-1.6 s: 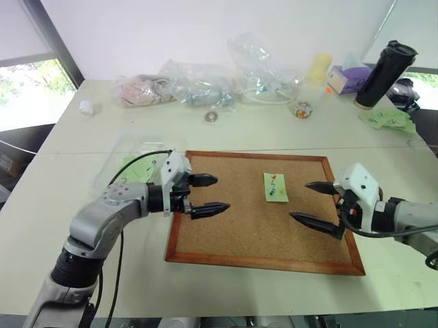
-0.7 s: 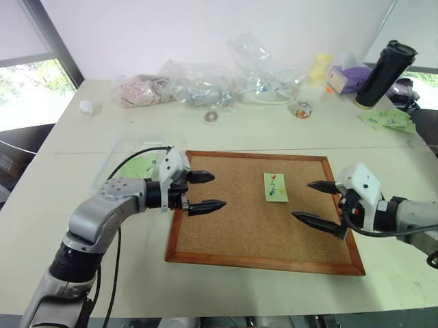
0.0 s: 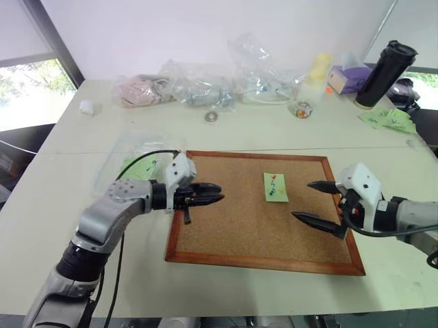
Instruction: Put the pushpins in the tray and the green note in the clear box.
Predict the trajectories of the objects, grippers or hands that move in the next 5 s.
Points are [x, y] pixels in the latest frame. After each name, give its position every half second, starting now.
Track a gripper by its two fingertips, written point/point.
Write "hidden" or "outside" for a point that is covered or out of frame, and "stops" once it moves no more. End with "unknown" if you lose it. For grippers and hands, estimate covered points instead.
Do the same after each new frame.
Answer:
red pushpin: [274, 177] [274, 177] [275, 176] [276, 174] [281, 164] [287, 154] [331, 175] [368, 201] [360, 200] hidden [359, 196]
left gripper: [224, 196]/[222, 189] [229, 204]/[227, 199] [234, 211]/[232, 208] stops
right gripper: [291, 213]/[307, 184] [281, 198]/[298, 175] [270, 183]/[289, 166] [269, 180]/[286, 164] [277, 167]/[286, 158] [285, 153]/[287, 151] [329, 174]/[331, 172] [364, 201]/[371, 199] [345, 202]/[371, 195] [319, 187]/[345, 173] [272, 193]/[295, 179]

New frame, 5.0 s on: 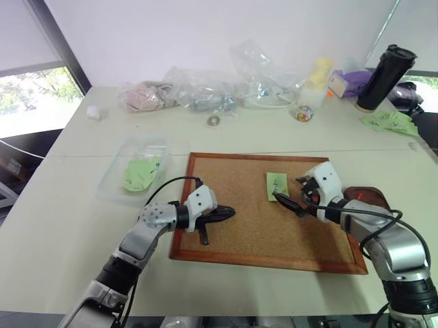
yellow pushpin: [283, 189] [283, 189] [282, 189] [283, 188] [288, 184] [347, 180] [368, 201] hidden hidden [367, 208] [367, 208]
right gripper: [272, 193]/[295, 179] [274, 191]/[292, 181] [276, 190]/[288, 183] [279, 189]/[286, 184] [285, 185]/[289, 182] [345, 178]/[348, 176] [363, 199]/[374, 196] [341, 197]/[366, 190] [270, 194]/[291, 180] [258, 201]/[275, 189] [269, 199]/[272, 197]

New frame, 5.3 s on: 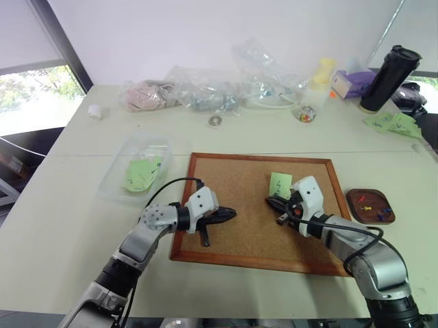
teal pushpin: [275, 195] [276, 194] [276, 194] [276, 194] [276, 194] [275, 193] [282, 184] [320, 179] [365, 200] hidden hidden
right gripper: [265, 199]/[272, 195] [252, 208]/[272, 195] [267, 201]/[290, 189] [263, 198]/[285, 186] [266, 195]/[278, 187] [271, 192]/[274, 189] [280, 184]/[282, 181] [318, 179]/[320, 177] [356, 198]/[361, 195] [321, 190]/[339, 181] [283, 195]/[302, 181]

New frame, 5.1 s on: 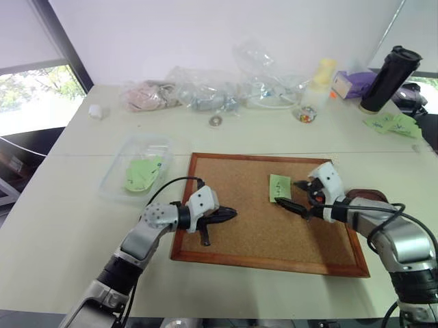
green paper note: [280, 189] [280, 189] [278, 187] [280, 182] [285, 176] [261, 193] [259, 195] [255, 194] [253, 191] [235, 156] [186, 134]
left gripper: [237, 215]/[236, 212] [237, 215]/[236, 212] [236, 214]/[234, 211] [235, 214]/[234, 211] [234, 215]/[233, 212] [235, 187]/[235, 184] [240, 210]/[242, 180] [256, 211]/[259, 180] [255, 195]/[255, 190] [235, 162]/[234, 158] [187, 140]/[181, 134]
right gripper: [274, 198]/[293, 183] [274, 206]/[290, 187] [268, 200]/[285, 179] [270, 191]/[282, 177] [275, 181]/[280, 178] [253, 197]/[258, 194] [252, 199]/[257, 195] [249, 197]/[254, 193] [250, 193]/[255, 189] [259, 183]/[272, 168] [256, 182]/[269, 164]

